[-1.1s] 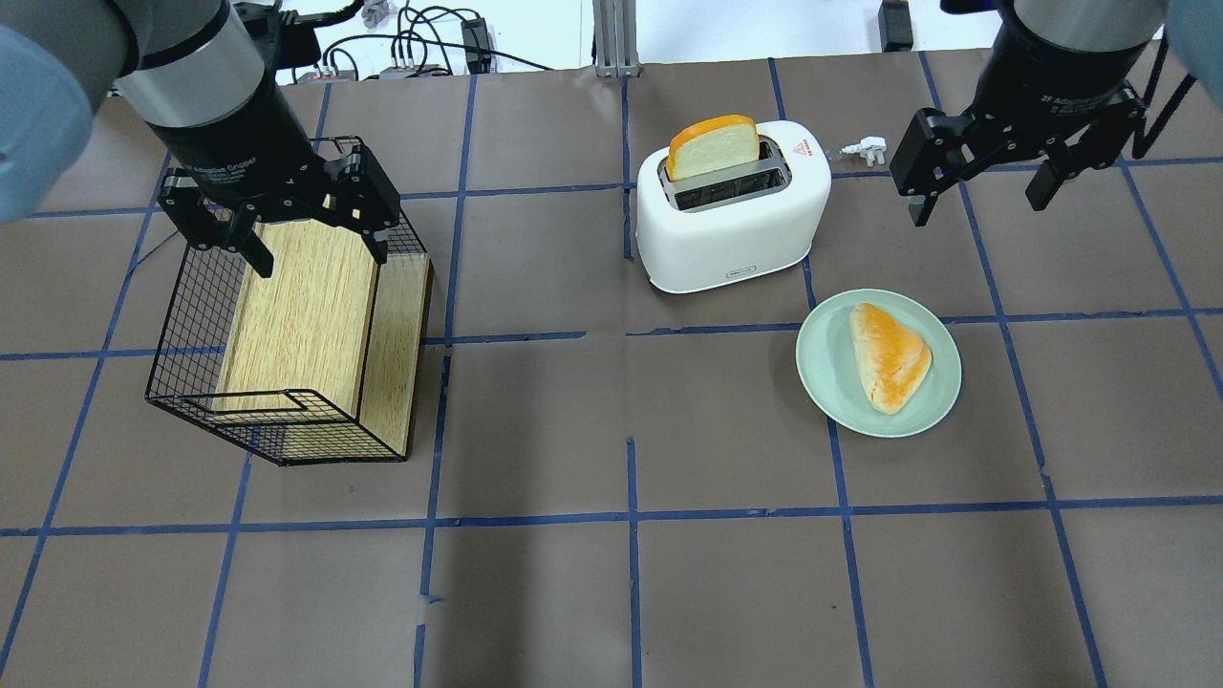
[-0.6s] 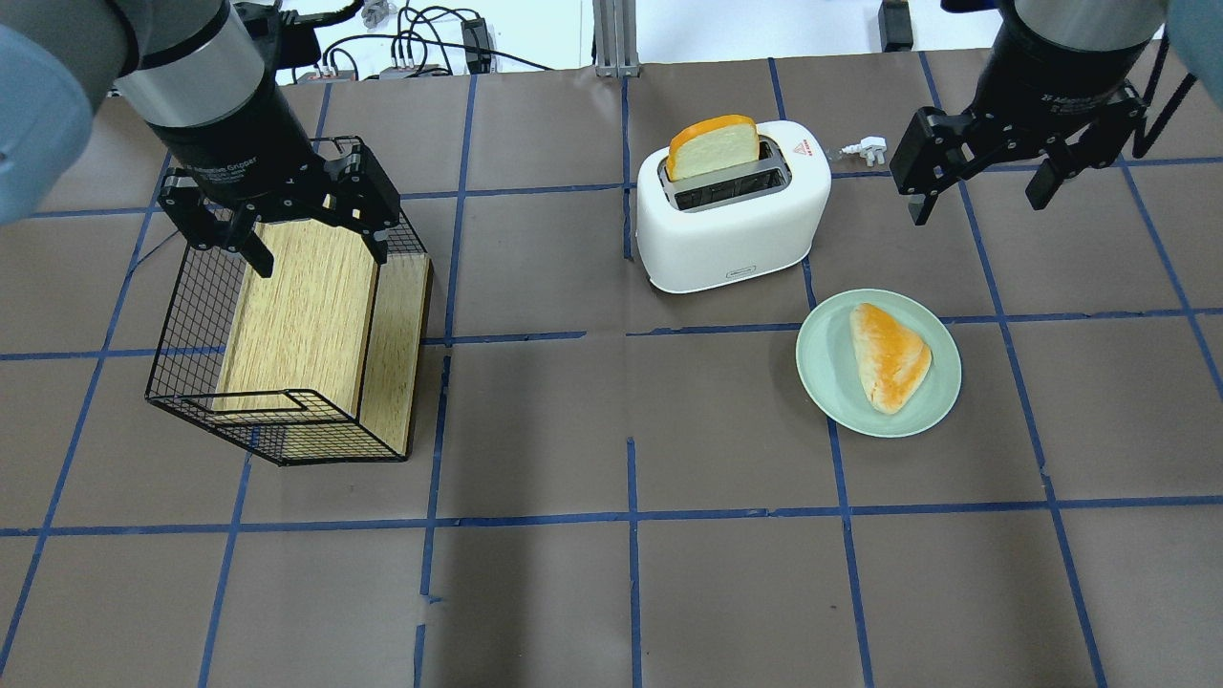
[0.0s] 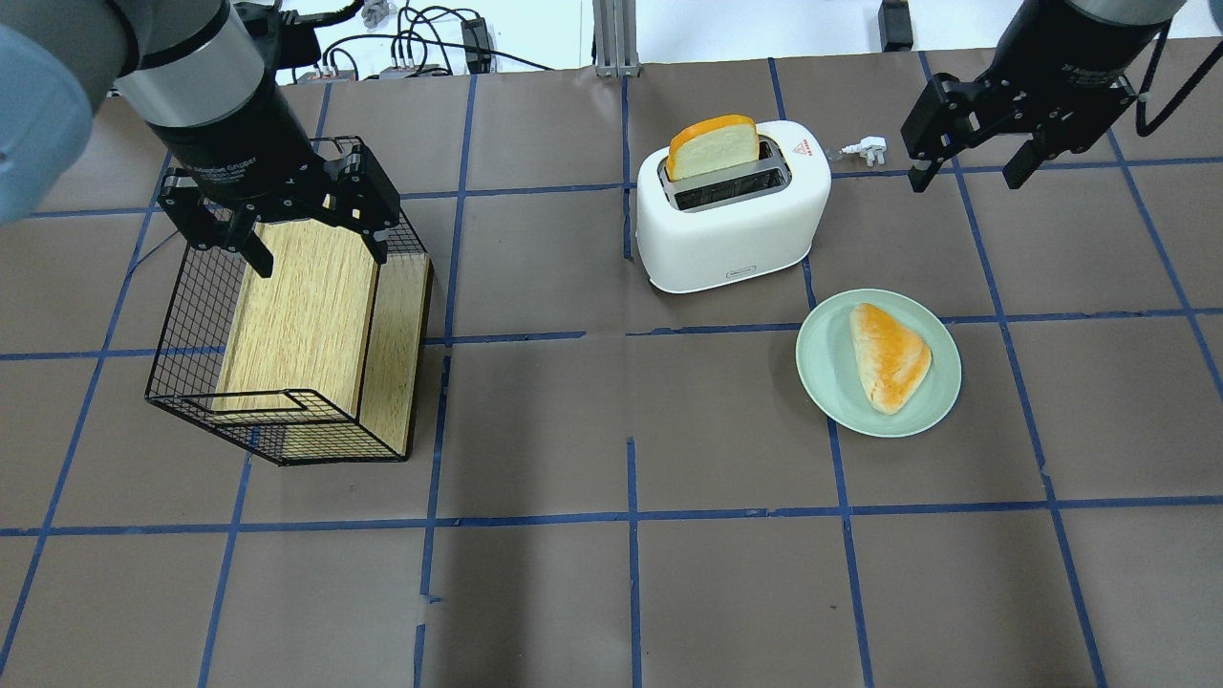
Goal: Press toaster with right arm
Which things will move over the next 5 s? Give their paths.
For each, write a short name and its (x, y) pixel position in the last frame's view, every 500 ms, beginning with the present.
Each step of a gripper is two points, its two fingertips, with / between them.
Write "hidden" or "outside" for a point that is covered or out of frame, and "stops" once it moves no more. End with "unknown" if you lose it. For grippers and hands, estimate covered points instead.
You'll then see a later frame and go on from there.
robot's right gripper: (916, 185)/(1006, 182) (938, 150)/(957, 150) (898, 137)/(899, 137) (862, 141)/(862, 141) (844, 156)/(845, 156) (841, 157)/(841, 157) (838, 163)/(838, 163) (834, 170)/(834, 170) stops

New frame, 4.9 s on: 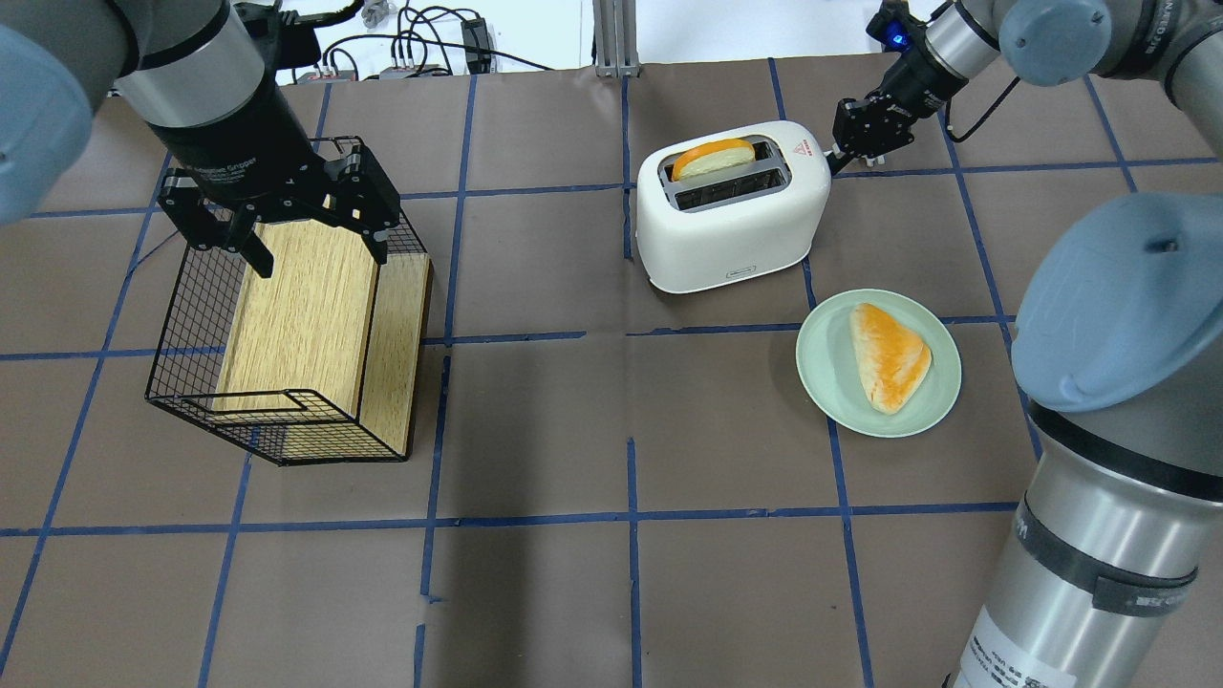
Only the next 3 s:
robot's right gripper: (827, 170)/(827, 170) (835, 127)/(862, 126) (843, 82)/(917, 61) (868, 85)/(959, 62) (877, 179)/(973, 153) (885, 212)/(980, 186) (889, 214)/(985, 189)

